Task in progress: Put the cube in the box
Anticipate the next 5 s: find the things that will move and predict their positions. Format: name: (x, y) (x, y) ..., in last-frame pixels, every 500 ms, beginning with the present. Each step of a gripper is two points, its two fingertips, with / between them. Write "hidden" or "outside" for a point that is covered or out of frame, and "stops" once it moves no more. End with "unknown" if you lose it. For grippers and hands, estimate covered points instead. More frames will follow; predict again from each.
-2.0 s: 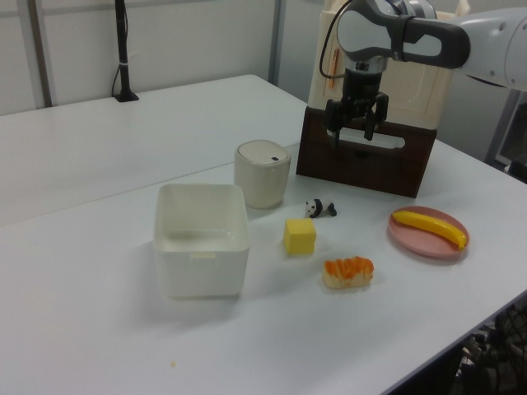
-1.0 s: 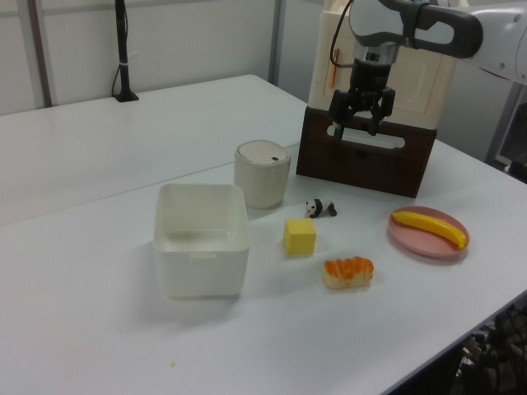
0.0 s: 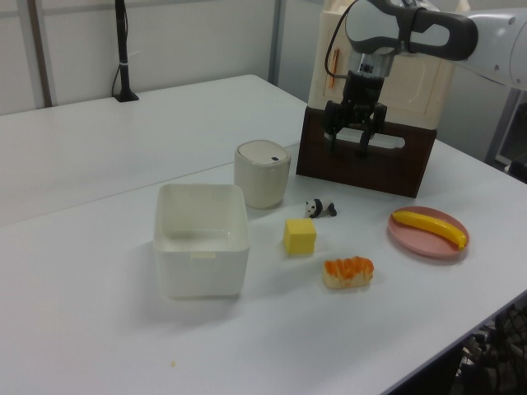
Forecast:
yellow cube: (300, 236) (300, 236) (300, 236) (300, 236) (300, 236) (304, 231) (315, 217) (300, 175) (244, 171) (216, 198) (217, 238)
gripper: (362, 149)/(331, 149) (359, 161)/(327, 161) (343, 191)/(310, 190) (327, 219)/(295, 221) (318, 229)/(286, 231) (312, 231)/(292, 233) (325, 213)/(307, 214) (312, 170)/(293, 168) (257, 166)/(237, 163) (226, 196)/(206, 194) (240, 183)/(205, 178)

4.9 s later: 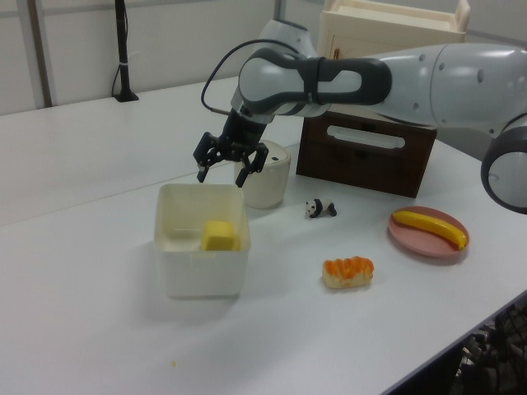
gripper: (237, 185)/(201, 181) (288, 160)/(253, 156) (341, 141)/(308, 142) (356, 136)/(323, 140) (358, 139)/(325, 142) stops

